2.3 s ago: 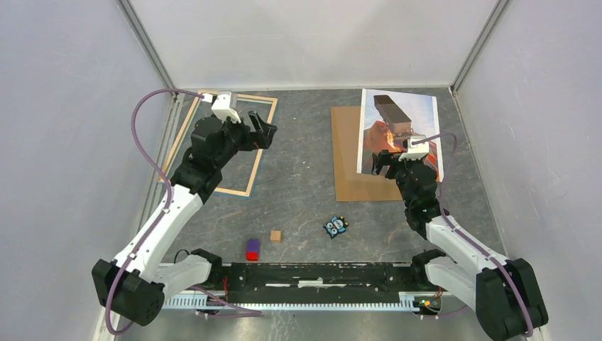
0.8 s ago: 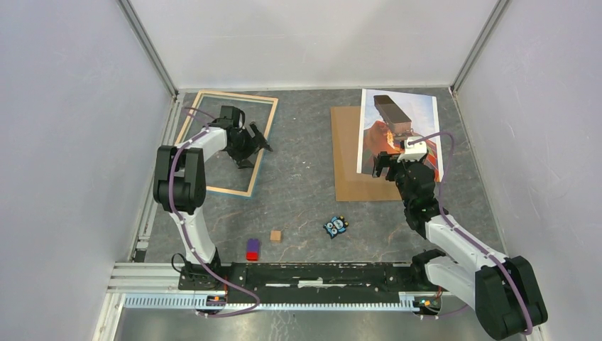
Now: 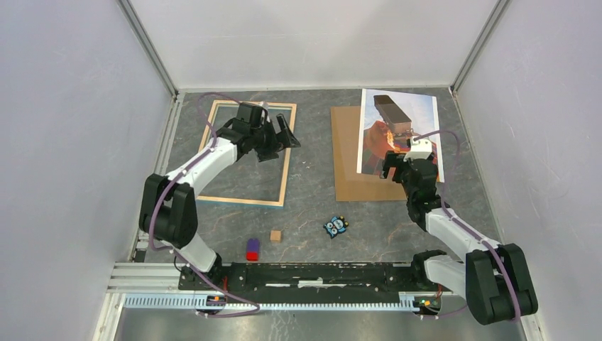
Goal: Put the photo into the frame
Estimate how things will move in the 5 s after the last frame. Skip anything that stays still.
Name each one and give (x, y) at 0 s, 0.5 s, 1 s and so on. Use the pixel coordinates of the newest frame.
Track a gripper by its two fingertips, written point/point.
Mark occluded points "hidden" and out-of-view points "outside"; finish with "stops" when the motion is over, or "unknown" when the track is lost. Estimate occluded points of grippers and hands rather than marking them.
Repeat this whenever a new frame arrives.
robot's left gripper: (280, 155)/(300, 146) (320, 186)/(340, 182) (323, 184)/(342, 181) (325, 187)/(343, 183) (326, 189)/(345, 186) (326, 190)/(345, 187) (325, 192)/(345, 189) (322, 200)/(343, 198) (331, 196)/(351, 190) stops
robot's right gripper: (384, 161)/(410, 161) (412, 167)/(437, 174) (425, 176)/(446, 188) (426, 182)/(443, 193) (435, 180)/(444, 189) (429, 181)/(434, 188) (423, 186)/(428, 193) (419, 190)/(425, 197) stops

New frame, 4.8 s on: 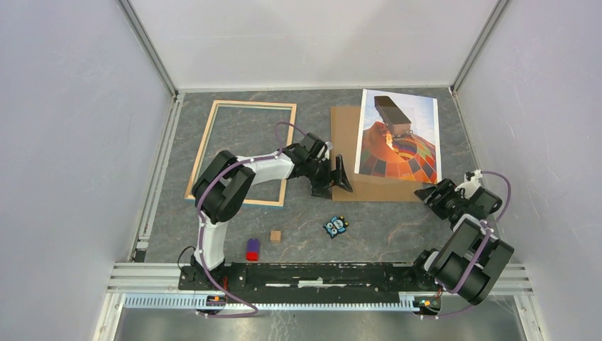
robot's left gripper: (333, 197)/(351, 191) (333, 198)/(352, 191) (333, 197)/(352, 190) (331, 197)/(350, 190) (330, 196)/(350, 190) (320, 180)/(341, 175) (344, 161)/(365, 171) (384, 184)/(400, 208) (391, 175)/(403, 193) (395, 172)/(397, 176) (387, 168)/(387, 168)
robot's right gripper: (416, 191)/(425, 200) (416, 188)/(425, 197) (416, 185)/(424, 195) (411, 189)/(416, 197) (412, 187)/(414, 190) (416, 186)/(416, 186) (425, 169)/(425, 169) (425, 167)/(425, 167) (423, 170)/(423, 170) (424, 168)/(424, 168) (433, 134)/(455, 142)

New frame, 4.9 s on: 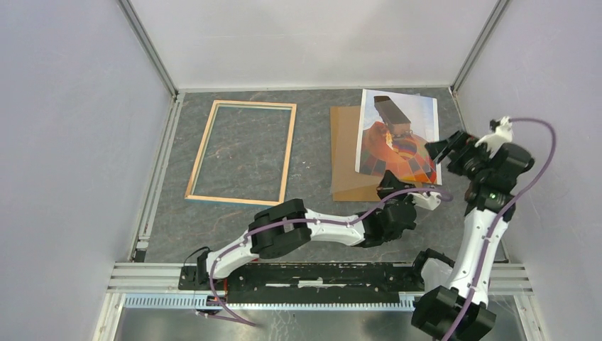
clear glazing sheet: (380, 145) (340, 134) (294, 122) (270, 122) (255, 128) (240, 133) (236, 137) (236, 141) (237, 144) (241, 147) (242, 150)
robot's left gripper: (389, 170)/(389, 170) (362, 132)/(362, 132) (269, 102)/(269, 102) (224, 125)/(224, 125) (216, 142)/(216, 142) (213, 148)/(213, 148) (217, 162)/(217, 162) (217, 167)/(217, 167) (216, 169)/(216, 169) (216, 171)/(216, 171) (218, 174)/(218, 174)
robot's right gripper: (427, 144)/(448, 152) (454, 95)/(479, 104) (405, 128)/(423, 137) (384, 145)/(403, 150) (385, 145)/(404, 149) (383, 146)/(402, 151) (383, 146)/(401, 151) stops

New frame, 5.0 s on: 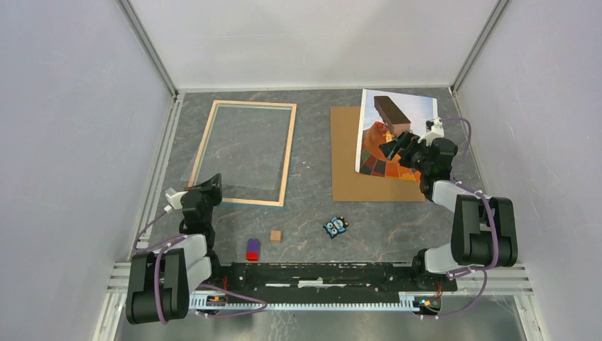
robot's left gripper: (218, 174)/(218, 174) (218, 176)/(218, 176) (219, 177)/(219, 177) (219, 177)/(219, 177) (220, 178)/(220, 178) (221, 179)/(221, 179) (225, 187)/(222, 171) (228, 191)/(225, 168) (229, 197)/(228, 172) (227, 189)/(234, 164) (288, 164)/(307, 155)

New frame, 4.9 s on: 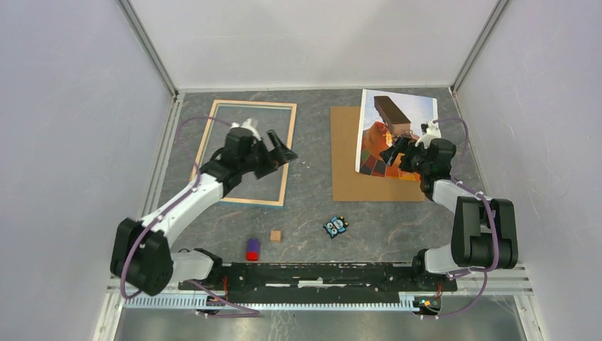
hot-air balloon photo: (399, 136) (399, 136) (399, 136) (399, 136) (399, 136) (400, 136) (401, 136) (402, 136) (390, 138) (307, 104) (217, 116)
robot's left gripper: (278, 167)/(296, 156) (334, 170)/(351, 163) (350, 174)/(360, 166) (358, 167)/(364, 160) (365, 152)/(368, 148) (365, 144)/(365, 144) (367, 142)/(371, 140) (369, 145)/(369, 144) (363, 144)/(363, 144) (289, 106)/(289, 106) (218, 125)/(218, 125)
robot's right gripper: (381, 153)/(400, 157) (393, 155)/(414, 160) (392, 159)/(413, 165) (392, 155)/(412, 161) (392, 155)/(412, 161) (392, 155)/(412, 161) (392, 155)/(411, 161) (392, 155)/(411, 161) (399, 152)/(420, 158) (398, 152)/(419, 156) (394, 152)/(414, 156)

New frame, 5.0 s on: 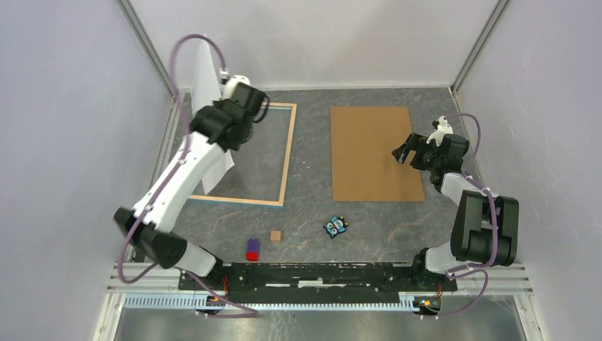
hot-air balloon photo: (210, 119) (232, 147) (237, 148) (242, 149) (244, 147) (244, 146) (244, 147) stops
robot's left gripper: (223, 129)/(223, 129) (251, 157)/(251, 157) (263, 161)/(263, 161) (263, 159)/(263, 159) (264, 159)/(264, 159) (266, 157)/(267, 158) (262, 155)/(275, 167) (264, 154)/(287, 160) (270, 184)/(294, 181) (272, 199)/(296, 195) (274, 202)/(298, 198)

